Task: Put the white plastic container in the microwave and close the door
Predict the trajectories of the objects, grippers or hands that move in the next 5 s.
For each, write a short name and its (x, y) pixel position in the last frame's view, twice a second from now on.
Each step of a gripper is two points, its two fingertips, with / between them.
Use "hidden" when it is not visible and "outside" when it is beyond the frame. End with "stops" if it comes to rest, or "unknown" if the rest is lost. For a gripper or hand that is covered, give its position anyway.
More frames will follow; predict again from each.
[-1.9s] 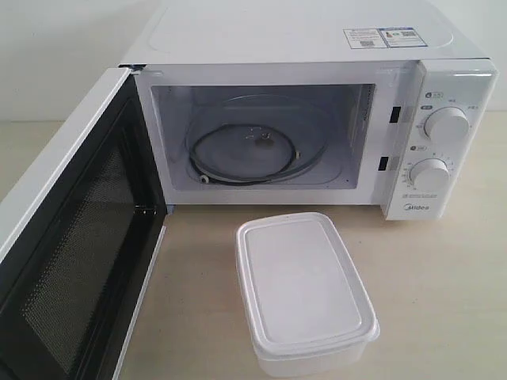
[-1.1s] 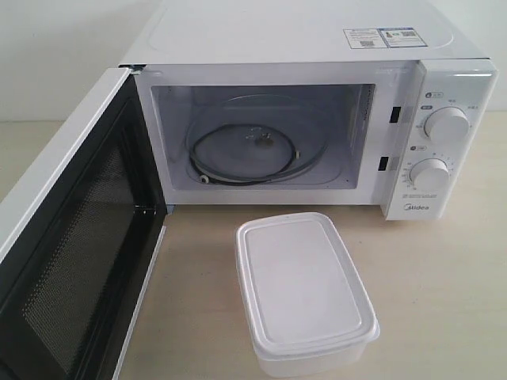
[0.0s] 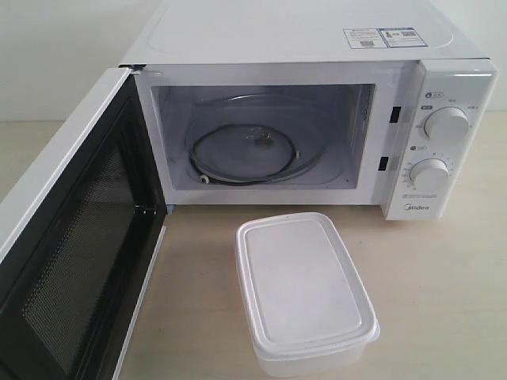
white plastic container: (305, 294) (305, 294) (305, 294) (305, 294) (305, 294) (305, 294) (305, 294) (305, 294) (300, 295) (290, 298) (283, 291)
robot's right gripper: outside outside outside (472, 190)/(472, 189) (411, 211)/(411, 211) (343, 234)/(343, 234) (387, 218)/(387, 218) (370, 278)/(370, 278) (352, 261)/(364, 281) (331, 285)/(338, 293) (332, 287)/(334, 290)

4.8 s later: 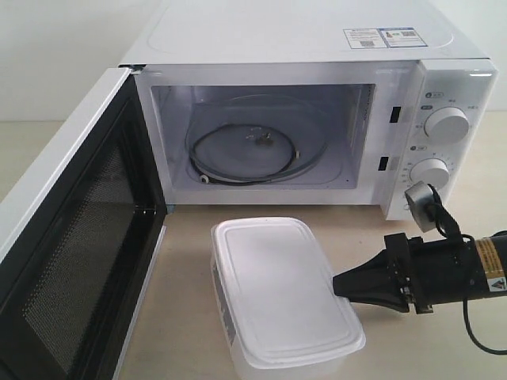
white plastic container: (284, 299) (280, 278) (275, 257) (269, 212) (262, 158) (256, 132) (260, 121) (258, 131) (231, 137) stops
robot's right gripper: (332, 287)/(335, 290) (330, 276)/(332, 279) (317, 260)/(319, 264) (333, 214)/(336, 218) (303, 175)/(305, 180) (283, 134)/(286, 140) (289, 125)/(292, 132) (276, 138)/(278, 145) (254, 122)/(256, 131) (204, 187)/(204, 187) (221, 170)/(221, 170)

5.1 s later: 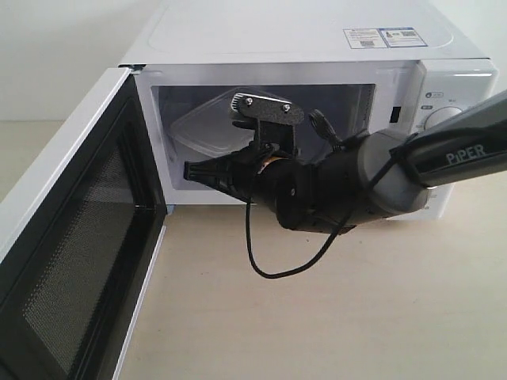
robot's right gripper: (228, 168)/(228, 168) (222, 165)/(223, 165) (226, 153)/(226, 153) (241, 189)/(241, 189) (253, 262)/(254, 262) (254, 243)/(254, 243) (406, 134)/(406, 134) outside outside outside outside

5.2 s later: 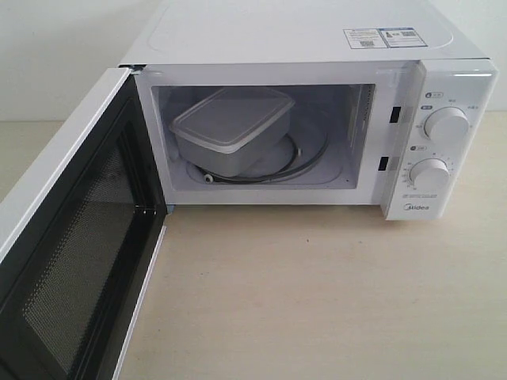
white microwave door: (81, 245) (81, 245) (81, 245) (81, 245) (81, 245) (81, 245) (184, 252) (272, 148) (275, 153) stops
robot's left gripper: outside outside outside outside outside outside (126, 163)/(129, 163) (173, 111)/(175, 111) (187, 107)/(189, 107) stops

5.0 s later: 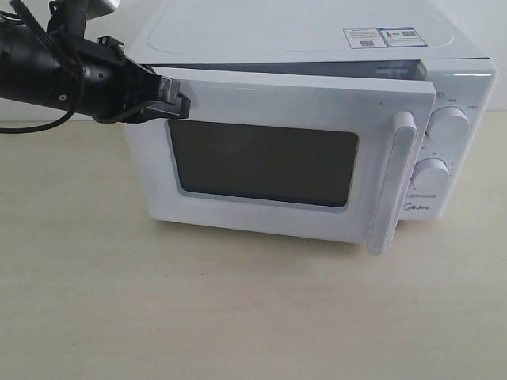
white microwave door: (276, 155) (276, 155) (276, 155) (276, 155) (272, 148) (271, 146) (270, 144) stops
robot's left gripper: (189, 109)/(191, 109) (181, 112)/(183, 112) (159, 144)/(161, 144) (154, 138)/(157, 138) stops
robot's right gripper: outside (493, 70)/(493, 70) (362, 120)/(362, 120) (344, 125)/(344, 125) (354, 98)/(354, 98) (365, 97)/(365, 97) (363, 97)/(363, 96) (362, 81)/(362, 81) (367, 82)/(367, 82) (345, 86)/(346, 86) (386, 17)/(386, 17)

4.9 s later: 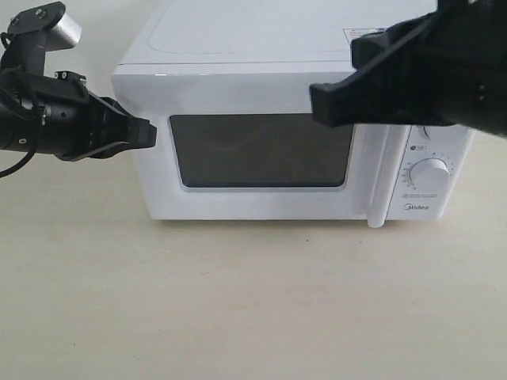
robot's left gripper: (154, 137)/(156, 137) (153, 135)/(155, 136) (152, 135)/(155, 135) (152, 135)/(155, 135) (152, 135)/(155, 135) (152, 135)/(155, 135) (152, 134)/(154, 134) (151, 133)/(154, 134) (151, 133)/(154, 134) (151, 135)/(153, 135) outside
robot's right gripper: (359, 45)/(360, 45) outside outside outside outside outside outside outside stops

